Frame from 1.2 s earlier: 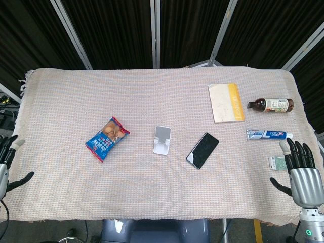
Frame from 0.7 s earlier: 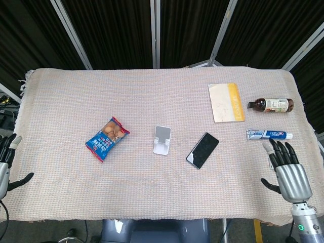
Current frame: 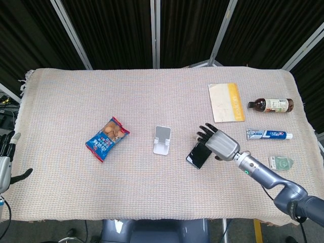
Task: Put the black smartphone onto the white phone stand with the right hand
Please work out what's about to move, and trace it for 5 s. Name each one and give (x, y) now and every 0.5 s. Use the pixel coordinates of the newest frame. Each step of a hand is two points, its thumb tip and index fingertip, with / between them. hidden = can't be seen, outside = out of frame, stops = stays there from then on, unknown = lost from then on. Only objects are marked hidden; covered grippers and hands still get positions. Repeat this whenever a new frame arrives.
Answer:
black smartphone: (202, 150) (202, 150) (203, 151) (205, 152) (207, 149) (201, 137) (175, 122) (161, 126) (163, 127) (165, 128) (166, 129)
left robot hand: (32, 169)/(20, 134) (31, 167)/(19, 132) (31, 167)/(19, 132) (32, 167)/(20, 132) (33, 168)/(21, 133) (33, 168)/(21, 133) (29, 168)/(16, 133) (27, 168)/(13, 133) stops
right robot hand: (216, 157)/(196, 138) (211, 155)/(192, 143) (210, 155)/(192, 145) (211, 155)/(195, 147) (214, 153)/(197, 145) (207, 142)/(189, 136) (185, 124)/(168, 119) (171, 125)/(154, 121) (174, 125)/(156, 121) (175, 126)/(158, 122) (176, 127)/(159, 123)

